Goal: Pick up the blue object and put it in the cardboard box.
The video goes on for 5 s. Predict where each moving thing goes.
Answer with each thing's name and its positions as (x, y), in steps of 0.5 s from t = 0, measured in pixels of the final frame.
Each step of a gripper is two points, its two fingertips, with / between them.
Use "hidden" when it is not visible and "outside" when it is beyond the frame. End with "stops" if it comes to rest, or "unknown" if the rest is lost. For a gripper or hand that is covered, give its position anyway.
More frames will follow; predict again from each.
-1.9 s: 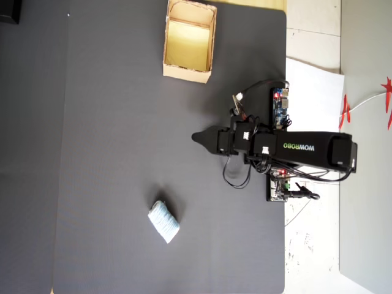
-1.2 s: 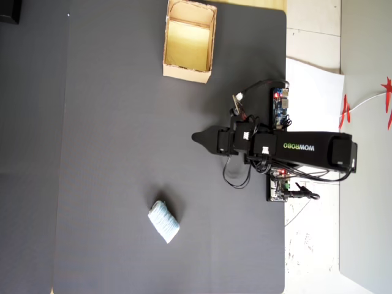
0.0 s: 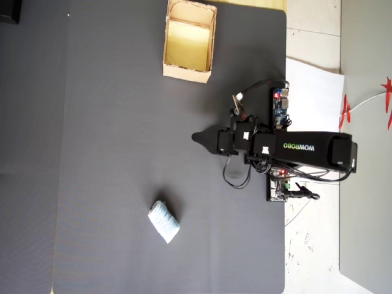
black robot gripper: (192, 137)/(195, 137) (192, 137)/(195, 137) (192, 137)/(195, 137) (192, 137)/(195, 137) (192, 137)/(195, 137) (192, 137)/(195, 137) (193, 151)/(195, 151) (193, 165)/(195, 164) (186, 184)/(192, 181) (178, 205)/(187, 199) (170, 226)/(183, 216)

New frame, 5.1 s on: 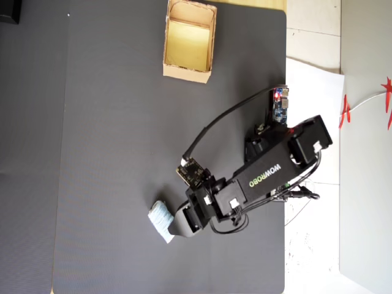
light blue spool of twine: (164, 221) (163, 222) (162, 224) (167, 222) (172, 202) (172, 161) (184, 100) (191, 49) (188, 34) (187, 28) (187, 26)
black robot gripper: (168, 230)/(183, 220) (160, 231)/(176, 220) (154, 231)/(171, 221) (158, 228)/(175, 219) (164, 208)/(177, 202) (164, 162)/(176, 161) (178, 95)/(187, 102) (187, 38)/(195, 52) (192, 21)/(200, 45) (186, 36)/(195, 56) (180, 94)/(188, 101)

